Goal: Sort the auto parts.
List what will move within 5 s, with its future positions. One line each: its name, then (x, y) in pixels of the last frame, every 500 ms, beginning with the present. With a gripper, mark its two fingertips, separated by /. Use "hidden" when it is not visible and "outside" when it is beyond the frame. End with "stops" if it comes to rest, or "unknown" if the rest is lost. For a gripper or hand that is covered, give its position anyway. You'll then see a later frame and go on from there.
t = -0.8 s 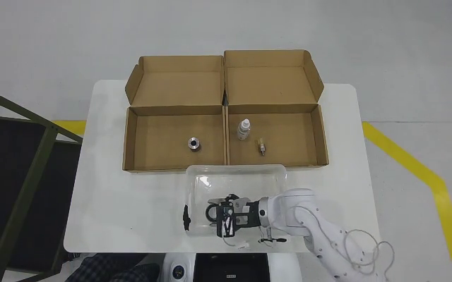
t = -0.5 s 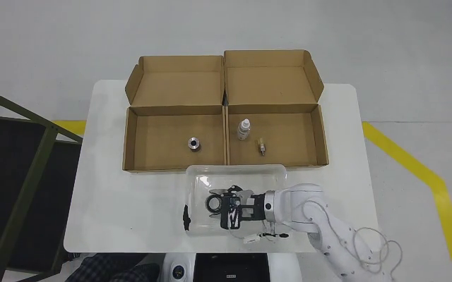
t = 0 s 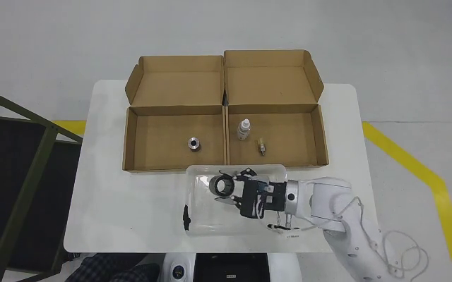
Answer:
dark metal cylindrical sleeve: (222, 185) (239, 167) (244, 161) (249, 154) (229, 154) (214, 144) (209, 139) (209, 140) stops
robot's right gripper: (216, 198)/(220, 173) (231, 180)/(239, 153) (244, 169)/(254, 140) (240, 167)/(250, 140) (219, 165)/(227, 142) (205, 154)/(213, 134) (202, 148)/(210, 129) (202, 148)/(209, 130) (202, 148)/(210, 132) (200, 152)/(211, 128) (191, 156)/(207, 118)

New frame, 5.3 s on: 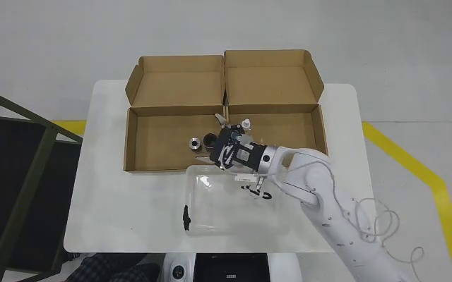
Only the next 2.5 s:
robot's right gripper: (197, 161)/(216, 117) (246, 157)/(279, 113) (296, 163)/(338, 128) (319, 178)/(364, 150) stops

